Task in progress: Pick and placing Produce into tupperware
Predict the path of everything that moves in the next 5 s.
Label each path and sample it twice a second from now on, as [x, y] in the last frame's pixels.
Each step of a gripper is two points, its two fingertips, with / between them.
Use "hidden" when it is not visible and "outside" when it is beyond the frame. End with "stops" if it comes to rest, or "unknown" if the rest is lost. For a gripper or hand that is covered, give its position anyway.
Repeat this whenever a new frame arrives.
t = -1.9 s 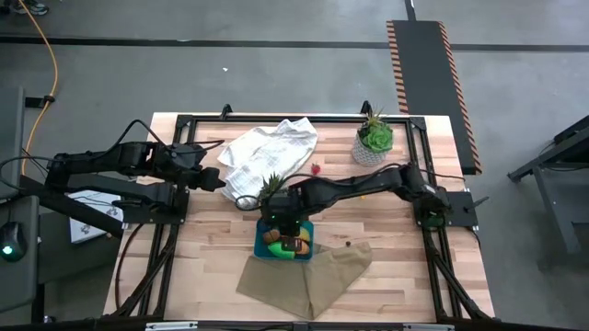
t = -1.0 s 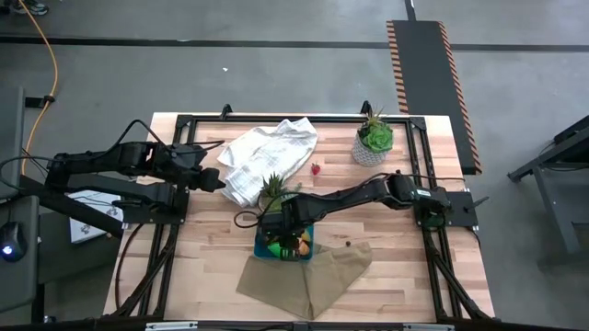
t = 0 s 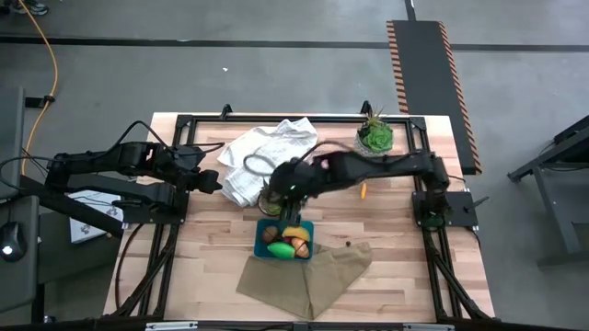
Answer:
robot's right gripper: [277, 203]/[279, 194] [308, 167]/[312, 157] [362, 159]/[363, 152] [359, 168]/[364, 163] [359, 189]/[365, 186] [357, 213]/[362, 208] [360, 230]/[364, 226] [359, 239]/[363, 235] [351, 241]/[357, 238] [348, 234]/[353, 232] [344, 223]/[350, 222]

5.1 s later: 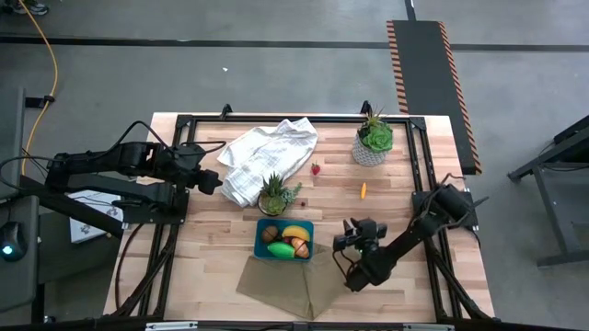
robot's right gripper: [344, 220]/[350, 218] [350, 210]/[356, 209] [357, 201]/[363, 201] [358, 195]/[364, 196] [361, 188]/[367, 189] [362, 187]/[368, 188] [360, 188]/[366, 189] [364, 192]/[369, 194] [362, 191]/[367, 192] [361, 192]/[364, 192] [344, 188]/[348, 188]

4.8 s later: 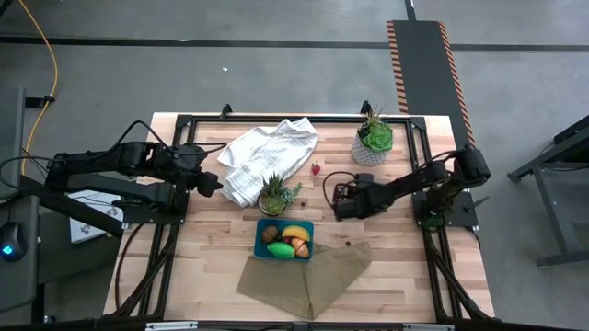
small orange carrot: hidden hidden hidden [297, 206] [294, 215] [283, 221] [279, 225] [279, 234] [283, 239] [284, 239] hidden
robot's right gripper: [353, 191]/[356, 191] [331, 185]/[335, 185] [311, 183]/[314, 182] [300, 202]/[302, 199] [296, 217]/[297, 214] [284, 225]/[285, 221] [279, 227]/[281, 223] [279, 237]/[280, 235] [282, 241]/[283, 240] [286, 241]/[289, 237] [285, 239]/[288, 235]

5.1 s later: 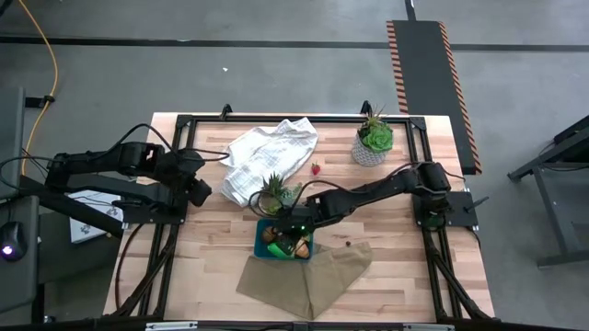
robot's left gripper: [206, 187]/[212, 192] [203, 189]/[208, 194] [225, 180]/[229, 185] [221, 180]/[224, 184] [216, 180]/[219, 185] stops
robot's right gripper: [284, 236]/[287, 233] [288, 203]/[292, 200] [325, 185]/[330, 182] [331, 214]/[335, 212] [334, 214]/[337, 213] [332, 225]/[336, 224] [343, 238]/[347, 237] [341, 240]/[346, 239] [340, 238]/[345, 237] [342, 241]/[347, 241] [345, 242]/[350, 241]

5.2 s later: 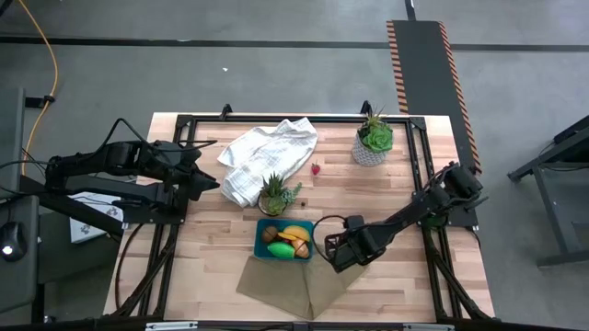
robot's right gripper: [345, 244]/[350, 244] [346, 244]/[351, 244] [346, 241]/[351, 241] [345, 241]/[352, 241] [345, 242]/[352, 241] [344, 242]/[351, 242] [345, 242]/[349, 242] [344, 242]/[347, 242] [334, 233]/[338, 233] [329, 224]/[333, 223] [319, 222]/[323, 220]

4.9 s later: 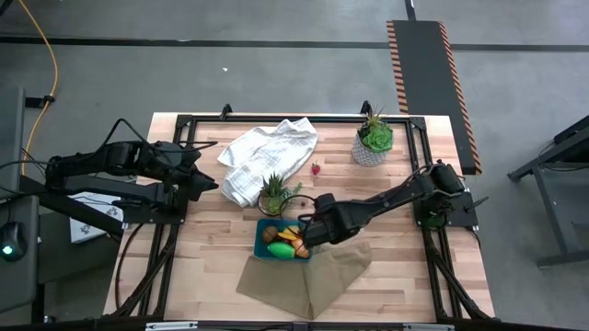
robot's right gripper: [321, 221]/[325, 220] [300, 227]/[303, 224] [288, 230]/[290, 228] [283, 239]/[285, 236] [282, 242]/[286, 238] [278, 220]/[282, 217] [305, 178]/[311, 175] [315, 162]/[324, 159] [309, 163]/[321, 161] [310, 166]/[322, 165] [309, 168]/[320, 167]

